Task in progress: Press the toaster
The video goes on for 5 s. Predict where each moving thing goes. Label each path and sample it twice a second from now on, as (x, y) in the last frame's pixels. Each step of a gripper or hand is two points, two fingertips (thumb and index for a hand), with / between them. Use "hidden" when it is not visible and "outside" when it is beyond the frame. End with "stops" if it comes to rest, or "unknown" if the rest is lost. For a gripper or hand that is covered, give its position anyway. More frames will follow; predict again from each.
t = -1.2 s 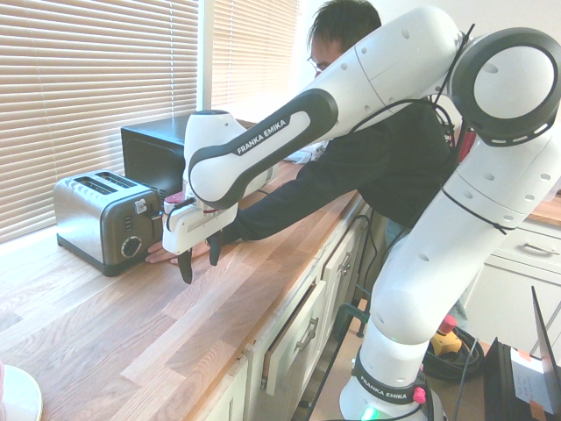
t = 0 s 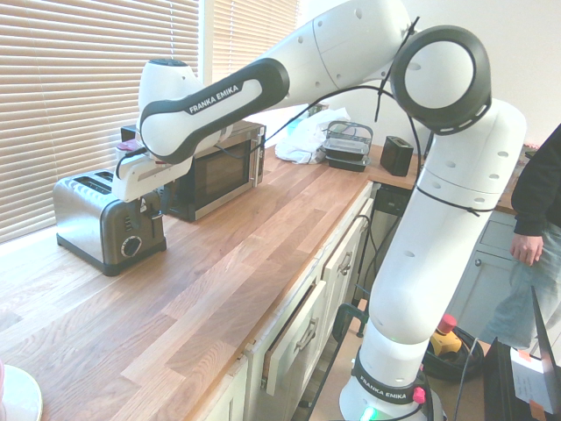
toaster lever: (157, 216) (157, 216) (157, 216) (157, 216) (157, 216) (157, 217) (157, 220) (158, 226) (158, 231) stops
robot gripper: (137, 229)/(164, 214) (139, 218)/(166, 204) (145, 215)/(167, 203) (150, 214)/(163, 206) (154, 214)/(159, 210) (156, 216)/(159, 213) (156, 220)/(160, 217) (156, 225)/(160, 222) (157, 230)/(161, 227) stops
human hand: (514, 255)/(515, 260) (490, 239)/(494, 247) (483, 236)/(486, 244) stops

